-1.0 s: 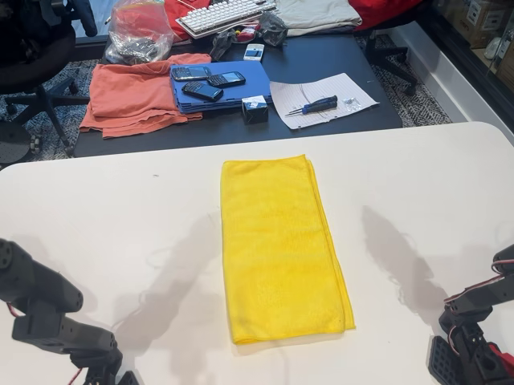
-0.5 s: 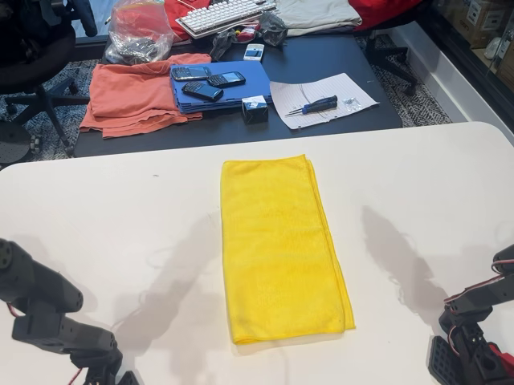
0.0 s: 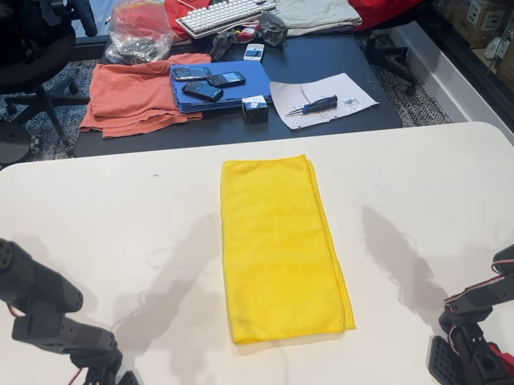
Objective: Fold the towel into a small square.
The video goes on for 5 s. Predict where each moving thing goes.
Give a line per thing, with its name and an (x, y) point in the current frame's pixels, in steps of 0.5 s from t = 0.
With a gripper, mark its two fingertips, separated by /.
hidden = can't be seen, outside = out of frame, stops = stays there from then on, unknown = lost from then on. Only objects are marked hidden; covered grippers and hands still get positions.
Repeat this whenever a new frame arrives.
yellow towel: (280, 251) (280, 251) (280, 251) (280, 251) (280, 251) (280, 251) (280, 251) (280, 251) (280, 253) (278, 260) (282, 297)
left gripper: outside outside outside outside (30, 2)/(35, 12) (109, 57)/(111, 71) (189, 179)/(181, 192) (233, 317)/(215, 317) (242, 334)/(224, 334) (243, 346)/(237, 347) (264, 373)/(259, 374)
right gripper: outside outside outside outside outside outside (393, 99)/(395, 111) (420, 105)/(425, 122) (420, 93)/(431, 120) (422, 90)/(436, 116) (430, 87)/(443, 114)

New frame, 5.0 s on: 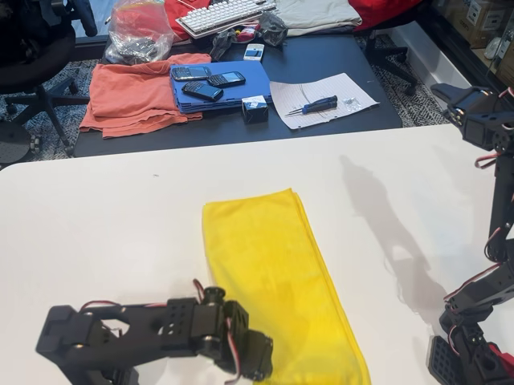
yellow towel: (282, 297) (275, 280) (270, 267) (265, 254) (263, 251) stops
left gripper: (264, 373)/(259, 374) (247, 284)/(243, 286) (233, 256)/(228, 259) (218, 229)/(214, 231) (221, 210)/(211, 216) (227, 193)/(211, 204) (225, 177)/(208, 189) (211, 162)/(203, 170) (194, 149)/(191, 154) (189, 141)/(185, 147) (199, 140)/(195, 146)
right gripper: (430, 87)/(443, 114) (433, 87)/(445, 113) (433, 92)/(445, 120) (433, 98)/(444, 127) (430, 101)/(442, 129) (427, 102)/(439, 130) (412, 110)/(422, 134) (377, 126)/(384, 142) (354, 136)/(359, 146) (349, 132)/(353, 142) (348, 127)/(351, 138)

